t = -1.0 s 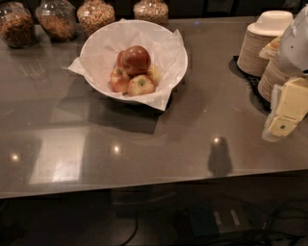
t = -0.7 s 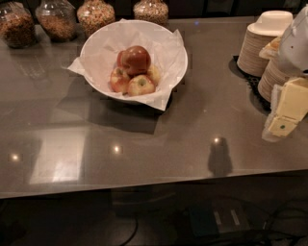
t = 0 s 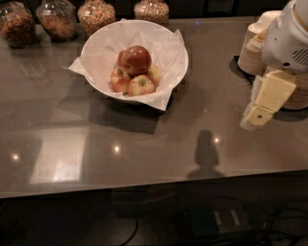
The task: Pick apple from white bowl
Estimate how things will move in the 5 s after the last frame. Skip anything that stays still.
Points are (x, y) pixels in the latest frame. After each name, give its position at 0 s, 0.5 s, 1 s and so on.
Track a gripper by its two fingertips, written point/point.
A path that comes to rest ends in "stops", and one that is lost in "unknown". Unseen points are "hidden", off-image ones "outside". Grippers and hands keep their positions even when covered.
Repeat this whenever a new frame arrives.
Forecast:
robot gripper: (246, 127)/(247, 47) (211, 109)/(221, 36) (180, 93)/(197, 29) (153, 87)/(175, 30) (130, 83)/(154, 32) (122, 80)/(147, 34) (120, 79)/(144, 37) (119, 84)/(144, 44) (120, 88)/(143, 50) (122, 80)/(142, 51) (123, 73)/(141, 52)

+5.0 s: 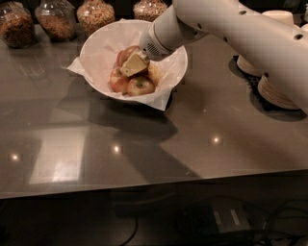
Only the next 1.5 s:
dark red apple: (135, 61) (138, 57) (141, 52) (143, 48)
robot gripper: (123, 73)/(141, 52) (126, 69)/(144, 49) (129, 65)/(147, 43) (132, 61)/(150, 38)

